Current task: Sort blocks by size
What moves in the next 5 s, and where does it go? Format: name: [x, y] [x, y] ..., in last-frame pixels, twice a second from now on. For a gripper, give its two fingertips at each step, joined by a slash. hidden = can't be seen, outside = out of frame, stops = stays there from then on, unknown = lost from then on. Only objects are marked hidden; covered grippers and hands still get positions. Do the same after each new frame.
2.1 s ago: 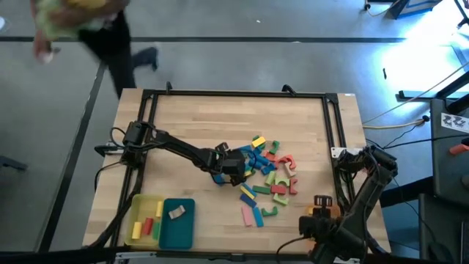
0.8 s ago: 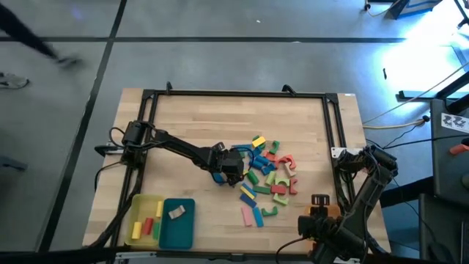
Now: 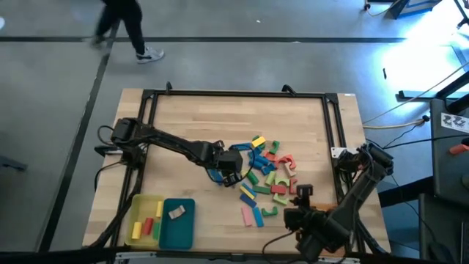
robot's left gripper: [232, 163]/[233, 168] [197, 188]/[199, 193] [161, 217]/[164, 223] [142, 224]/[145, 230] [140, 215]/[144, 219] [138, 212]/[143, 218] [138, 212]/[144, 220] [144, 217]/[150, 225] [156, 211]/[161, 220] [176, 196]/[181, 205] [190, 177]/[194, 186]
robot's right gripper: [290, 207]/[291, 200] [264, 203]/[262, 196] [247, 194]/[246, 186] [243, 185]/[242, 177] [238, 189]/[236, 177] [238, 187]/[233, 177] [238, 183]/[232, 175] [237, 182]/[233, 175] [236, 181]/[235, 179] [244, 180]/[243, 177] [258, 197]/[257, 194]

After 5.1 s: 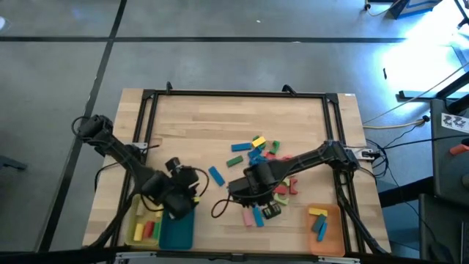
robot's left gripper: [195, 174]/[199, 183] [214, 166]/[217, 176] [219, 159]/[223, 168] [220, 166]/[222, 176] [244, 168]/[244, 178] [253, 166]/[252, 175] [254, 174]/[251, 182] [253, 174]/[251, 182] [253, 175]/[252, 180] [233, 173]/[232, 178] [166, 189]/[169, 195]
robot's right gripper: [262, 198]/[261, 195] [305, 199]/[305, 196] [326, 225]/[326, 222] [326, 228]/[326, 222] [325, 230]/[326, 219] [326, 233]/[327, 221] [327, 234]/[328, 223] [327, 235]/[328, 223] [327, 236]/[328, 225] [322, 235]/[322, 223] [295, 213]/[296, 201]

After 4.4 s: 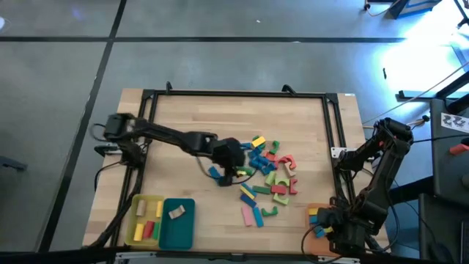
light green arch block: [281, 199] [281, 199] [281, 199] [281, 199] [281, 199] [281, 199] hidden hidden hidden hidden [231, 206]
robot's left gripper: [243, 171]/[242, 176] [175, 186]/[177, 191] [147, 204]/[151, 209] [140, 212]/[144, 217] [140, 210]/[147, 218] [140, 210]/[147, 218] [140, 210]/[147, 218] [140, 210]/[147, 218] [142, 209]/[149, 217] [144, 208]/[151, 217] [146, 207]/[152, 216]
robot's right gripper: [325, 236]/[326, 225] [301, 220]/[302, 208] [281, 199]/[284, 188] [275, 196]/[279, 186] [278, 198]/[281, 188] [282, 199]/[284, 189] [281, 205]/[283, 195] [280, 207]/[281, 197] [280, 204]/[280, 198] [272, 210]/[272, 203] [227, 211]/[226, 204]

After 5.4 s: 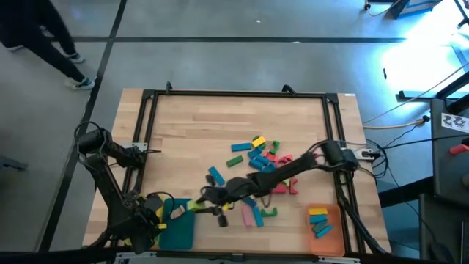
light green arch block: [196, 205] [180, 211] [182, 225] stops
robot's left gripper: [147, 206]/[153, 215] [145, 207]/[151, 215] [148, 205]/[155, 214] [163, 196]/[167, 206] [191, 188]/[194, 198] [214, 177]/[214, 188] [222, 183]/[217, 192] [221, 175]/[218, 184] [220, 174]/[216, 182] [218, 176]/[214, 183] [219, 179]/[217, 184]
robot's right gripper: [195, 213]/[193, 206] [180, 216]/[179, 209] [183, 217]/[181, 206] [208, 207]/[205, 195] [236, 197]/[233, 185] [261, 191]/[259, 178] [285, 184]/[284, 171] [289, 183]/[289, 171] [289, 188]/[289, 176] [286, 193]/[285, 181] [286, 194]/[285, 182]

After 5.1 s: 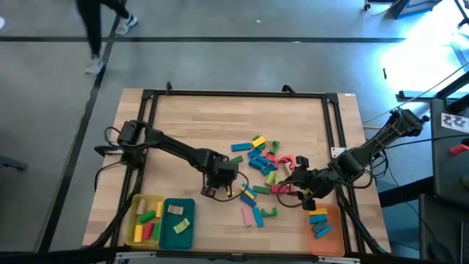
blue rectangular block: hidden [259, 185] [290, 203] [309, 216] [310, 213] [310, 209] [311, 206] [312, 205] [314, 206] [316, 211] [320, 215]
robot's left gripper: [221, 179]/[219, 184] [260, 183]/[258, 189] [293, 201]/[291, 208] [312, 214]/[310, 221] [313, 211]/[311, 218] [312, 211]/[311, 218] [312, 206]/[310, 211] [313, 204]/[311, 209] [313, 204]/[311, 210] [313, 205]/[310, 211] [306, 207]/[301, 213]
robot's right gripper: [287, 194]/[285, 182] [295, 183]/[293, 171] [298, 177]/[296, 165] [298, 178]/[296, 165] [298, 178]/[296, 166] [312, 201]/[306, 190] [317, 209]/[309, 199] [316, 209]/[308, 198] [314, 206]/[311, 203] [316, 211]/[313, 208] [325, 219]/[322, 215]

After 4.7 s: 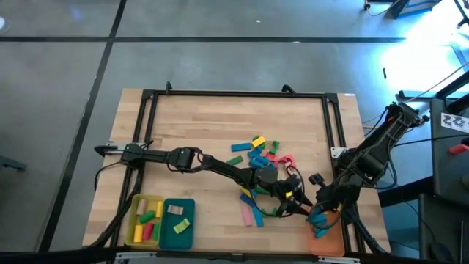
robot's left gripper: [312, 205]/[309, 213] [306, 204]/[301, 210] [307, 198]/[299, 204] [299, 188]/[294, 197] [243, 164]/[243, 174] [233, 159]/[234, 168] [230, 160]/[231, 167] [234, 160]/[235, 163] [236, 160]/[236, 163] [235, 160]/[235, 162] [234, 155]/[237, 160]
robot's right gripper: [319, 214]/[316, 211] [327, 217]/[325, 214] [327, 218]/[324, 211] [327, 219]/[324, 211] [323, 218]/[320, 210] [322, 219]/[320, 211] [320, 218]/[318, 210] [317, 215]/[314, 207] [309, 208]/[307, 200] [306, 205]/[304, 196] [306, 205]/[304, 196]

